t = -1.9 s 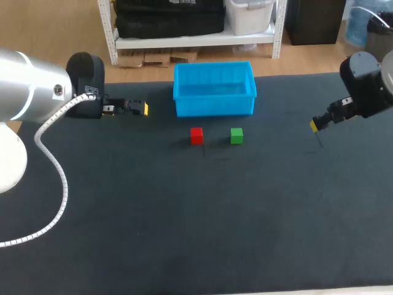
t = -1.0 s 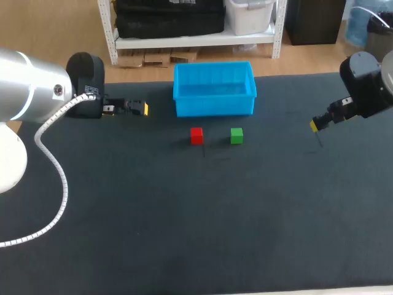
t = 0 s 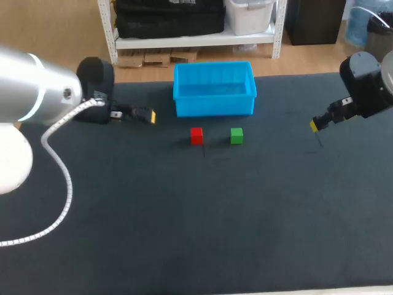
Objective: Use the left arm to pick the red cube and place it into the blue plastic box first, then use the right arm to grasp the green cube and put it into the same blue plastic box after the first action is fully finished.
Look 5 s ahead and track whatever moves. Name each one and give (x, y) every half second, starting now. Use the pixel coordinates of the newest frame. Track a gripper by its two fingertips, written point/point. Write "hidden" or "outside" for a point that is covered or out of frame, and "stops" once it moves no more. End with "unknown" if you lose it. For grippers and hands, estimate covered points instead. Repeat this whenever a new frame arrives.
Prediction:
red cube: (196, 136) (196, 136) (196, 136) (196, 136) (196, 136) (196, 136) (196, 136) (196, 136) (196, 136) (194, 126) (193, 114)
left gripper: (155, 117)/(125, 117) (171, 119)/(138, 120) (187, 121)/(150, 122) (199, 124)/(159, 126) (203, 127)/(165, 129) (208, 131)/(171, 133) (211, 134)/(175, 137) (212, 136)/(177, 139) (204, 138)/(186, 140) (202, 129)/(188, 131) (201, 117)/(187, 119)

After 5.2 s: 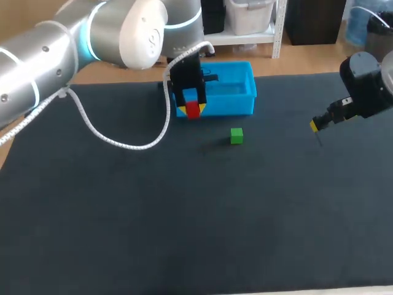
red cube: (193, 109) (194, 97) (198, 85) (200, 80) (197, 80) (199, 88) (200, 97) stops
left gripper: (200, 112)/(187, 114) (202, 101)/(188, 103) (206, 88)/(193, 90) (208, 82)/(194, 85) (205, 81)/(191, 84) (210, 81)/(187, 85) (215, 81)/(183, 85) (213, 75)/(178, 79) (200, 82)/(166, 85) (186, 92)/(152, 94) (172, 101)/(138, 104)

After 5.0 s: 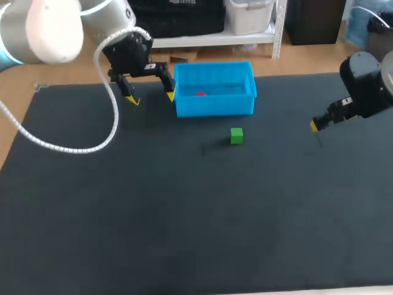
left gripper: (172, 101)/(138, 104) (161, 112)/(128, 112) (139, 128)/(109, 127) (139, 127)/(110, 124) (142, 124)/(114, 117) stops
right gripper: (312, 128)/(344, 119) (312, 128)/(344, 119) (312, 128)/(344, 119) (312, 128)/(344, 119) (312, 128)/(344, 119) (309, 126)/(341, 117) (292, 121)/(325, 115) (272, 119)/(305, 117) (267, 121)/(300, 119) (247, 124)/(281, 122) (233, 128)/(267, 127)

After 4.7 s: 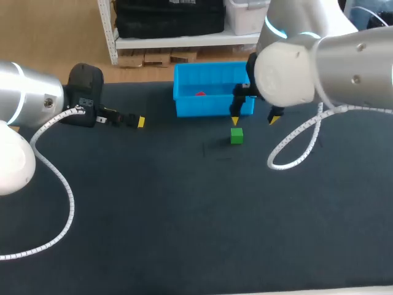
green cube: (236, 136) (236, 136) (236, 136) (236, 136) (236, 136) (238, 135) (240, 121) (241, 103) (243, 91) (238, 84) hidden
right gripper: (235, 125)/(270, 124) (231, 129)/(265, 129) (225, 132)/(258, 131) (222, 136)/(255, 135) (227, 138)/(248, 137) (231, 138)/(246, 137) (233, 124)/(247, 123) (235, 107)/(248, 104) (236, 96)/(250, 93) (232, 88)/(244, 86) (231, 90)/(246, 88)

